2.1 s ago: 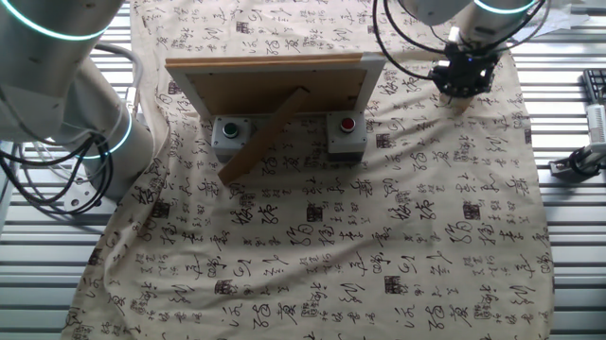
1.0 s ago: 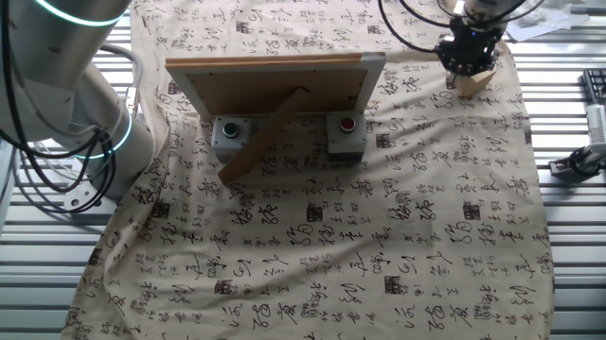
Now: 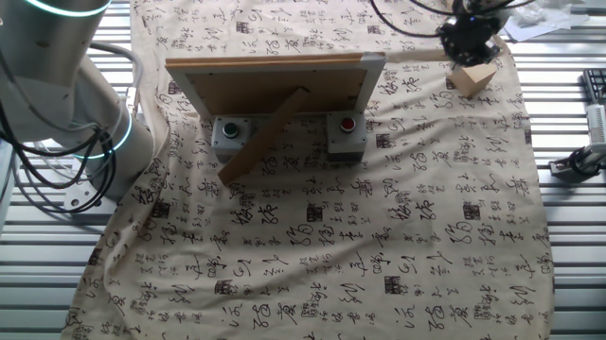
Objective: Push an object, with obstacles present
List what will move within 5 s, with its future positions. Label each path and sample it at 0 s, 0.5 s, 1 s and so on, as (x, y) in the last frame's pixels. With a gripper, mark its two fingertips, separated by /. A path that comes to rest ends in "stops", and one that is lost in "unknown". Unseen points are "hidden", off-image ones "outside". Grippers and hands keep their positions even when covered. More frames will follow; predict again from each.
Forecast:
wooden cube: (472, 75) (472, 75) (472, 75) (472, 75) (472, 75) (472, 75) (472, 75) (472, 75) (472, 75) (468, 78) (458, 83)
gripper: (451, 68)/(451, 68) (477, 58)/(477, 58) (499, 55)/(499, 55) (506, 59)/(506, 59) (502, 61)/(502, 61) (498, 65)/(498, 65) (496, 72)/(496, 72) (494, 72)/(494, 72) (491, 72)/(491, 72) (489, 72)/(489, 72) (480, 78)/(480, 78)

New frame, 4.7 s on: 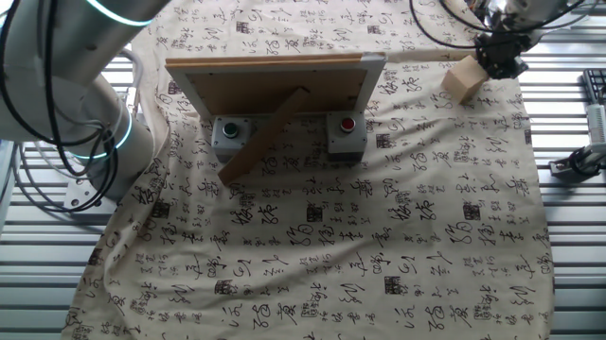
wooden cube: (465, 79) (453, 86) (444, 90) (444, 90) (444, 90) (444, 90) (443, 90) (437, 85) (431, 79) (427, 76) (427, 73)
gripper: (482, 77)/(482, 77) (470, 82)/(470, 82) (463, 83)/(463, 83) (468, 87)/(468, 87) (479, 93)/(479, 93) (468, 102)/(468, 102) (463, 99)/(463, 99) (452, 91)/(452, 91) (444, 86)/(444, 86) (439, 87)/(439, 87) (446, 76)/(446, 76)

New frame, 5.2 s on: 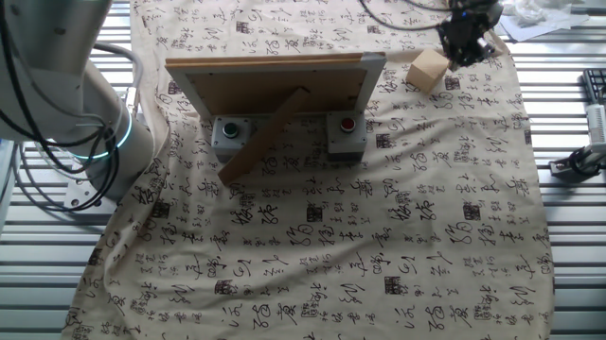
wooden cube: (427, 71) (427, 71) (426, 70) (425, 70) (425, 70) (425, 70) (425, 69) (424, 68) (421, 66) (419, 66) (413, 66)
gripper: (452, 68)/(452, 68) (453, 66)/(453, 66) (452, 67)/(452, 67) (451, 66)/(451, 66) (450, 67)/(450, 67) (449, 67)/(449, 67) (451, 66)/(451, 66) (446, 62)/(446, 62) (442, 59)/(442, 59) (438, 60)/(438, 60) (432, 61)/(432, 61)

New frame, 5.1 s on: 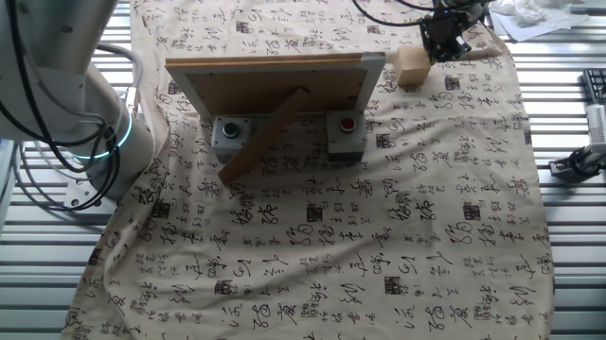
wooden cube: (412, 66) (396, 70) (383, 69) hidden hidden hidden hidden hidden hidden hidden hidden
gripper: (428, 62)/(428, 62) (415, 71)/(415, 71) (399, 66)/(399, 66) (382, 63)/(382, 63) (363, 67)/(363, 67) (360, 65)/(360, 65) (360, 65)/(360, 65) (361, 65)/(361, 65) (383, 60)/(383, 60) (410, 65)/(410, 65) (426, 66)/(426, 66)

